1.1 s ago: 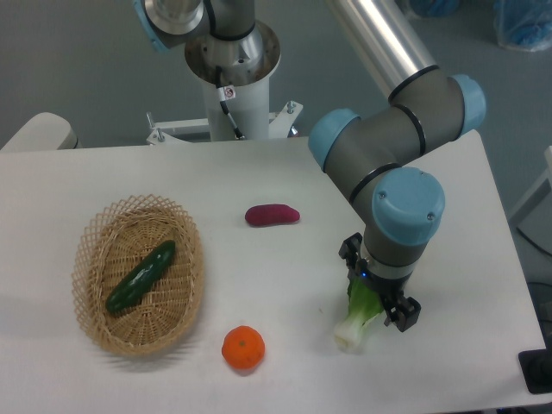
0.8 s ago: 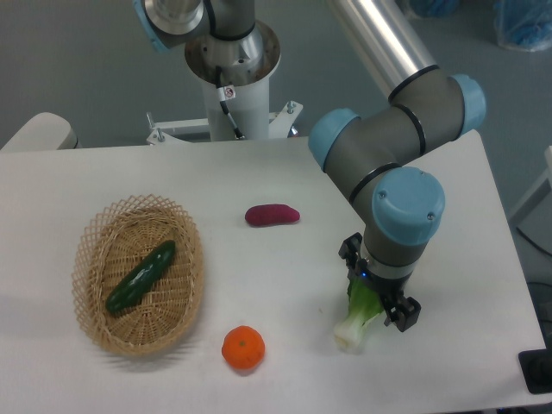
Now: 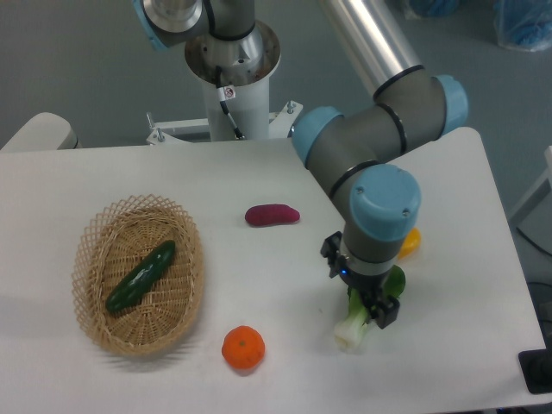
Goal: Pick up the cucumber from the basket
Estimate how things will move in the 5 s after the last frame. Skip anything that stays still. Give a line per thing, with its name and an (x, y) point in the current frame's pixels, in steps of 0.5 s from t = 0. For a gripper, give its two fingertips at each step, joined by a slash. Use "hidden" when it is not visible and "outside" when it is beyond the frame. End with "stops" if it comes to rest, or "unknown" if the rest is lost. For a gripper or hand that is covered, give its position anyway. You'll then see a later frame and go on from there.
dark green cucumber: (141, 277) (141, 277) (141, 277) (141, 277) (141, 277) (141, 277) (139, 282) (148, 294) (198, 302) (275, 300) (331, 309)
gripper: (370, 316)/(337, 274) (318, 308)/(285, 269) (228, 283)/(198, 247) (189, 275)/(155, 247) (171, 280)/(135, 256) (161, 284)/(127, 263) (146, 284)/(136, 278) (152, 297)/(141, 291) (207, 304)/(196, 298) (286, 303)/(274, 295) (339, 313)/(328, 303)

